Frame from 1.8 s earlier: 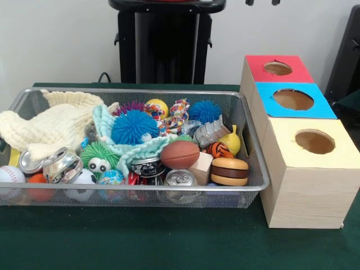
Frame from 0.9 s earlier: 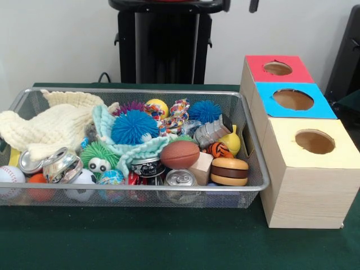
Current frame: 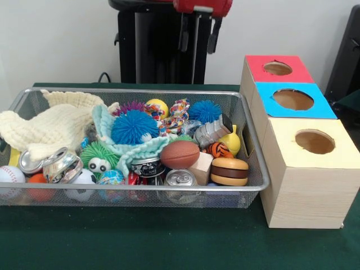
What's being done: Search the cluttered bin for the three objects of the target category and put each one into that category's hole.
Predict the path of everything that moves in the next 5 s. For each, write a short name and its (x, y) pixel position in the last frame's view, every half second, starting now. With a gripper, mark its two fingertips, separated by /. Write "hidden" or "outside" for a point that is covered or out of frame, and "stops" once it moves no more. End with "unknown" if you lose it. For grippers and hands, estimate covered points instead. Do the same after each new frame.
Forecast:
gripper: (203, 54)/(183, 52) (197, 82)/(178, 81) (190, 92)/(172, 91) (185, 91)/(168, 88) (184, 90)/(168, 85) (183, 93)/(168, 87) (188, 99)/(174, 94) (193, 103)/(178, 98) (196, 111)/(181, 106) stops

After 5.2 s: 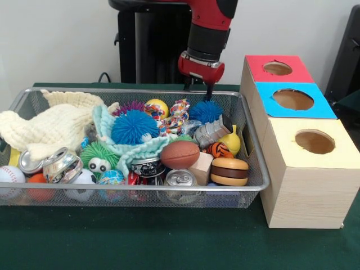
multicolored braided rope toy: (169, 117) (169, 117) (169, 117) (169, 117) (169, 117) (169, 117) (170, 119) (170, 120) (170, 121) (171, 120) (175, 112)
gripper: (199, 106)/(184, 101) (205, 93)/(190, 87) (207, 89)/(191, 83) (204, 87)/(187, 82) (194, 101)/(176, 95) (189, 115)/(172, 109) (189, 131)/(172, 126) (189, 136)/(172, 131) (186, 140)/(173, 136) (184, 140)/(176, 137) (192, 122)/(184, 120)

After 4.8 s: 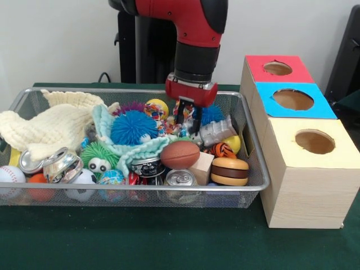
crushed clear plastic bottle: (190, 130) (197, 117) (203, 108) (194, 129) (192, 137) (192, 137) (191, 136) (189, 136) (186, 137) (184, 135) (183, 134)
multicolored braided rope toy: (173, 116) (178, 105) (182, 98) (177, 109) (173, 113) (173, 113) (172, 114) (171, 115) stops
silver toy robot: (214, 133) (222, 133) (228, 134) (229, 135) (229, 134) (227, 136) (223, 137) (217, 136) stops
blue spiky ball: (207, 117) (204, 121) (203, 124) (205, 120) (205, 118) (205, 118) (206, 118) (205, 118) (204, 119) stops
gripper: (187, 133)/(179, 131) (198, 109)/(189, 106) (198, 103)/(189, 100) (209, 106)/(190, 101) (213, 111)/(194, 107) (217, 119)/(198, 116) (204, 126)/(185, 122) (198, 128)/(180, 124) (195, 132)/(177, 129) (193, 136)/(193, 136) (194, 137)/(194, 137)

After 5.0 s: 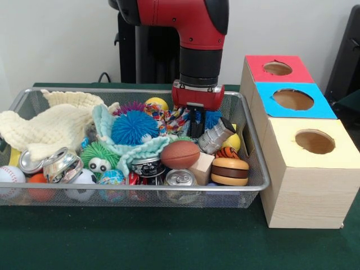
silver toy robot: (215, 137) (202, 135) (205, 137) (207, 137) (207, 137) (208, 138) stops
gripper: (194, 137)/(194, 137) (193, 125)/(193, 125) (195, 115)/(187, 114) (201, 116)/(182, 112) (210, 122)/(192, 119) (199, 121)/(181, 118) (198, 121)/(180, 118) (198, 122)/(180, 119) (195, 128)/(178, 125) (192, 130)/(175, 128) (193, 130)/(175, 127)

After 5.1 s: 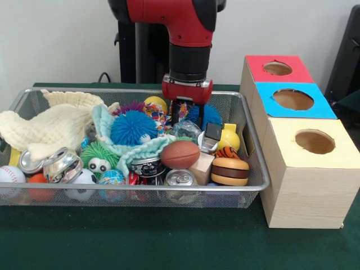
crushed clear plastic bottle: (186, 133) (188, 132) (192, 130) (190, 132) (188, 133) (187, 133) (185, 133) (180, 132) (174, 131) stops
blue spiky ball with white hands: (134, 129) (134, 129) (134, 129) (134, 129) (134, 129) (134, 129) (134, 130) (131, 131) (128, 132) stops
gripper: (193, 130)/(175, 127) (198, 128)/(181, 125) (207, 128)/(190, 126) (211, 126)/(194, 124) (218, 125)/(201, 123) (205, 130)/(188, 126) (198, 132)/(181, 129) (184, 129)/(168, 126) (178, 129)/(162, 126) (176, 128)/(160, 125) (180, 129)/(163, 127)

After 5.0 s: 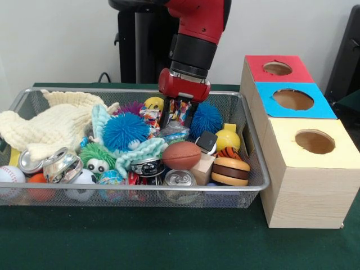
crushed clear plastic bottle: (173, 133) (175, 135) (174, 134) (176, 137) (173, 139) (168, 137) (162, 132) (157, 129) (160, 130) (160, 113) (169, 85)
multicolored braided rope toy: (164, 115) (165, 115) (165, 115) (167, 116) (168, 115) (169, 113) stops
brown toy football: (182, 155) (184, 156) (184, 156) (186, 158) (188, 161) (184, 164) (191, 165) (202, 171) stops
gripper: (180, 129)/(163, 127) (183, 130)/(166, 127) (183, 130)/(166, 127) (184, 131)/(172, 129) (181, 133)/(171, 131) (176, 129)/(166, 127) (172, 123)/(162, 121) (165, 120)/(154, 117) (167, 122)/(156, 120) (166, 107)/(155, 105) (169, 71)/(158, 70)

